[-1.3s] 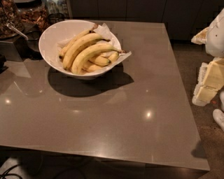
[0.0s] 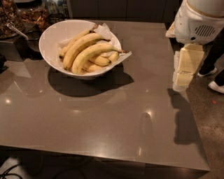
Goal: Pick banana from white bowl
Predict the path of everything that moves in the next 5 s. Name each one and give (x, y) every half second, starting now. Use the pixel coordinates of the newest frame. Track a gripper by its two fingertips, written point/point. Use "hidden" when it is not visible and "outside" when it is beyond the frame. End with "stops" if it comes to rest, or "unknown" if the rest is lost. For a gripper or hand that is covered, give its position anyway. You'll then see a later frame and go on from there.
robot gripper with yellow fingers: (179, 89)/(169, 35) (167, 83)/(158, 31) (155, 77)/(148, 28) (136, 71)/(131, 26) (123, 66)/(119, 25) (113, 65)/(109, 26) (106, 65)/(101, 28) (103, 63)/(99, 31) (101, 64)/(98, 35) (100, 65)/(97, 39) (99, 64)/(97, 44)

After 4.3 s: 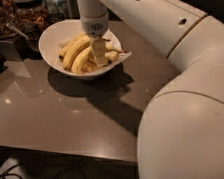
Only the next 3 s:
yellow banana with long stem: (93, 53) (93, 53) (93, 53) (94, 54) (96, 52) (99, 50) (103, 47)
robot gripper with yellow fingers: (101, 65)/(97, 38) (100, 64)/(97, 42) (99, 64)/(97, 45) (99, 62)/(97, 47) (101, 60)/(99, 46) (104, 57)/(103, 43) (108, 53)/(107, 41)

